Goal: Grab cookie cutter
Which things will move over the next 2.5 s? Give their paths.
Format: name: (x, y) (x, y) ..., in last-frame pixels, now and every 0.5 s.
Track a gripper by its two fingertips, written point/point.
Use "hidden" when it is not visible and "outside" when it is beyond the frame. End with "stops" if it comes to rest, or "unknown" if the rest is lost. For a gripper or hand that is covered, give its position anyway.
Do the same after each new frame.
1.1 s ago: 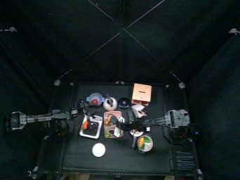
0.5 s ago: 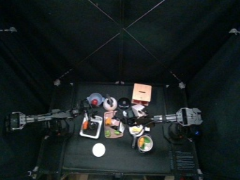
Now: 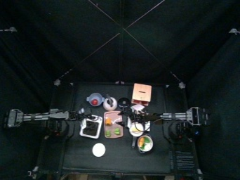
left gripper: (92, 120)/(94, 118) (91, 123)/(95, 120) (90, 127)/(96, 122) (90, 129)/(96, 123) (91, 132)/(99, 124) (91, 132)/(98, 124)
right gripper: (116, 123)/(118, 114) (122, 126)/(125, 117) (129, 130)/(131, 120) (132, 132)/(134, 121) stops

